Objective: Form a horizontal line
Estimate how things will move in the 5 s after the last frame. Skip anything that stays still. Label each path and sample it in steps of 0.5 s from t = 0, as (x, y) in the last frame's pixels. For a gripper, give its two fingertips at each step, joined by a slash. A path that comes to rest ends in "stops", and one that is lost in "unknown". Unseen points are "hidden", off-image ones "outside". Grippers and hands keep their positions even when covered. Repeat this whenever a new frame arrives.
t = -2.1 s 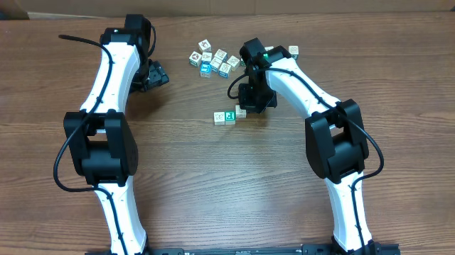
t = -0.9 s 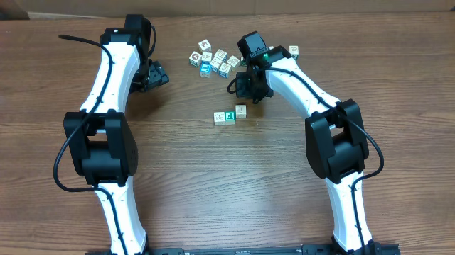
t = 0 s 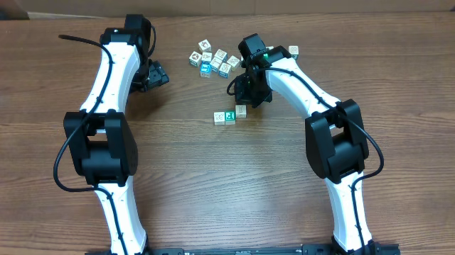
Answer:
robot's right gripper: (243, 102)/(243, 102) (242, 102)/(242, 102) (243, 105)/(243, 105) (243, 107)/(243, 107) (243, 107)/(243, 107) (243, 105)/(243, 105) (243, 108)/(243, 108) (242, 106)/(242, 106) (251, 101)/(251, 101) (259, 111)/(259, 111) (252, 113)/(252, 113)

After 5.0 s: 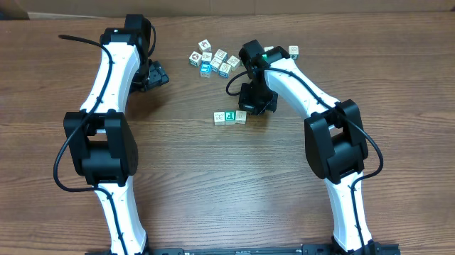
robot's right gripper: (252, 113)/(252, 113) (246, 112)/(246, 112) (251, 110)/(252, 111) (253, 101)/(259, 102) (224, 91)/(224, 91) (193, 116)/(193, 116) (204, 123)/(204, 123) (211, 119)/(211, 119) (213, 117)/(213, 117) (210, 115)/(210, 115) (229, 82)/(229, 82)

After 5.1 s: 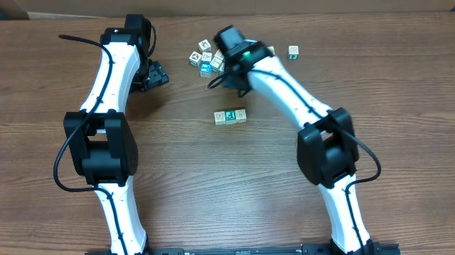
robot's right gripper: (240, 82)/(241, 82) (258, 90)/(260, 90) (258, 91)/(258, 91) (258, 94)/(258, 94) (258, 94)/(258, 94) (261, 93)/(261, 93) (265, 92)/(265, 92) (257, 92)/(257, 92) (249, 94)/(249, 94) (256, 105)/(256, 105) (266, 125)/(266, 125)

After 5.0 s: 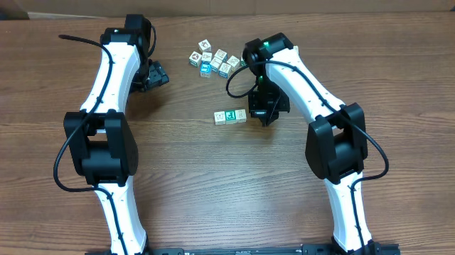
robot's right gripper: (266, 125)/(266, 125) (240, 141)/(240, 141) (242, 137)/(242, 137) (229, 130)/(229, 130) (231, 133)/(231, 133) (230, 133)/(233, 133) (231, 132)/(231, 132) (232, 134)/(232, 134) (230, 134)/(230, 134) (230, 132)/(230, 132) (230, 129)/(230, 129)

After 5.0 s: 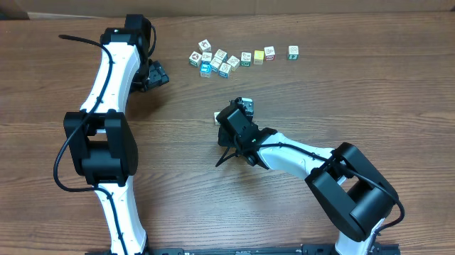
robot's right gripper: (230, 129)/(230, 129) (230, 128)/(230, 128) (230, 127)/(230, 127) (231, 126)/(231, 126) (231, 125)/(231, 125) (231, 125)/(231, 125) (242, 131)/(242, 131) (252, 118)/(266, 119) (265, 108)/(293, 116) (252, 116)/(284, 116) (227, 98)/(262, 93)

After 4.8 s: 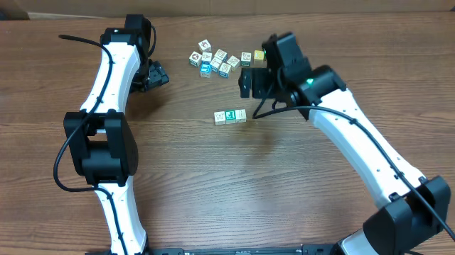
robot's right gripper: (242, 83)/(277, 82) (217, 114)/(249, 107) (219, 115)/(249, 108) (215, 116)/(246, 109) (215, 116)/(246, 110) (216, 118)/(246, 112) stops

